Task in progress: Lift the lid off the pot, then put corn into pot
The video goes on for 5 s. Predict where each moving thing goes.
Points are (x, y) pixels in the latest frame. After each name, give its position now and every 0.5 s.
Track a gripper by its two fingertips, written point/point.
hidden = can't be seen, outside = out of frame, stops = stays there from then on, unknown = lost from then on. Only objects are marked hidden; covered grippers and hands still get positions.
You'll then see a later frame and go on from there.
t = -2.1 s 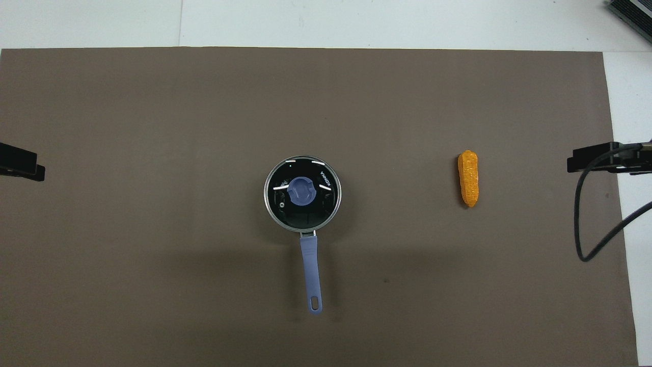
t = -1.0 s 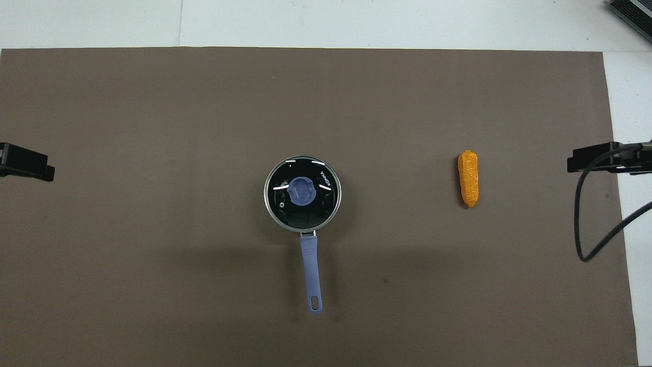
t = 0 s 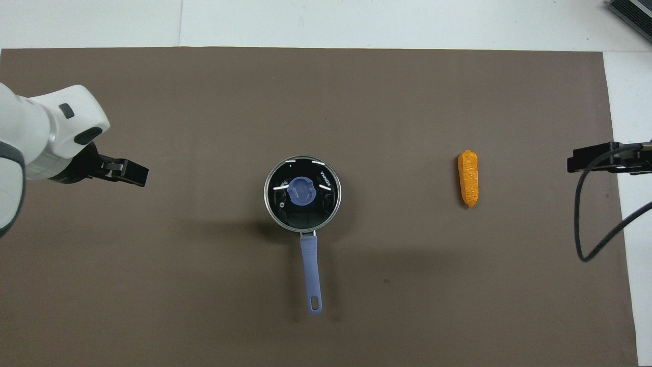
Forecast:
glass lid with blue knob: (302, 193) (302, 193) (302, 193) (302, 193) (302, 193) (302, 193) (302, 193) (302, 193) (302, 193) (301, 192) (274, 178)
orange corn cob: (469, 178) (469, 178) (469, 178) (469, 178) (469, 178) (469, 178) (467, 178) (462, 174) (455, 170) (455, 168) (444, 176)
robot's left gripper: (138, 179)/(89, 172) (217, 188)/(174, 178) (287, 211)/(244, 206) (315, 233)/(276, 227) (325, 237)/(285, 233) (332, 217)/(291, 214) (314, 192)/(274, 192) (318, 187)/(278, 187) (319, 188)/(279, 188) (314, 189)/(287, 189) (307, 179)/(280, 180)
robot's right gripper: (631, 168)/(573, 165) (631, 168)/(572, 166) (606, 159)/(552, 155) (544, 161)/(500, 159) (504, 162)/(467, 160) (489, 173)/(459, 172) (473, 176)/(458, 176) (467, 171)/(453, 171) (461, 168)/(447, 169) (459, 165)/(444, 166) (469, 171)/(452, 173)

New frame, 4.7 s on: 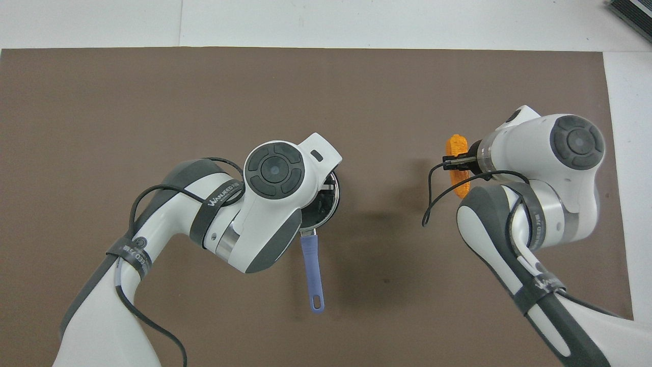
glass lid with blue knob: (301, 191) (260, 172) (196, 157) (135, 160) (126, 176) (130, 181) stops
orange corn cob: (459, 166) (436, 180) (391, 195) (332, 203) (304, 203) (302, 198) (303, 196) (302, 194) (297, 193) stops
robot's left gripper: (315, 189)/(288, 189) (289, 168)/(263, 170) (204, 147)/(177, 144) (136, 159)/(113, 152) (133, 178)/(111, 172) (135, 168)/(100, 159) (132, 145)/(93, 139) (132, 134)/(89, 135) (104, 147)/(51, 152) (113, 174)/(54, 178) (109, 174)/(50, 180)
robot's right gripper: (464, 163)/(449, 164) (463, 176)/(447, 178) (393, 195)/(376, 196) (338, 197)/(321, 198) (311, 200)/(294, 200) (309, 192)/(294, 191) (311, 187)/(295, 185) (314, 187)/(294, 186) (317, 177)/(286, 172) (399, 149)/(357, 135) (530, 152)/(481, 139)

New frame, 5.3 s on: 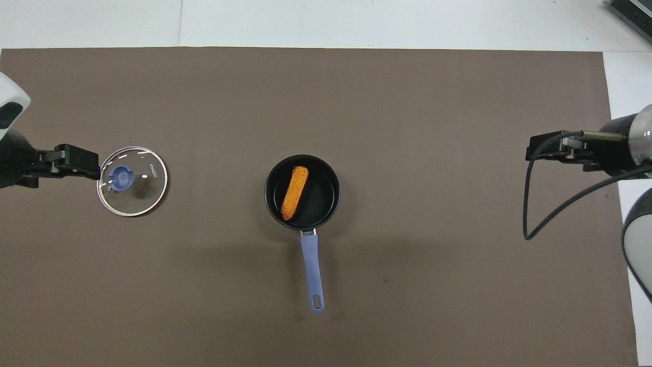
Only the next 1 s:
robot's right gripper: (587, 164)/(533, 155) (616, 177)/(556, 167) (619, 175)/(559, 164)

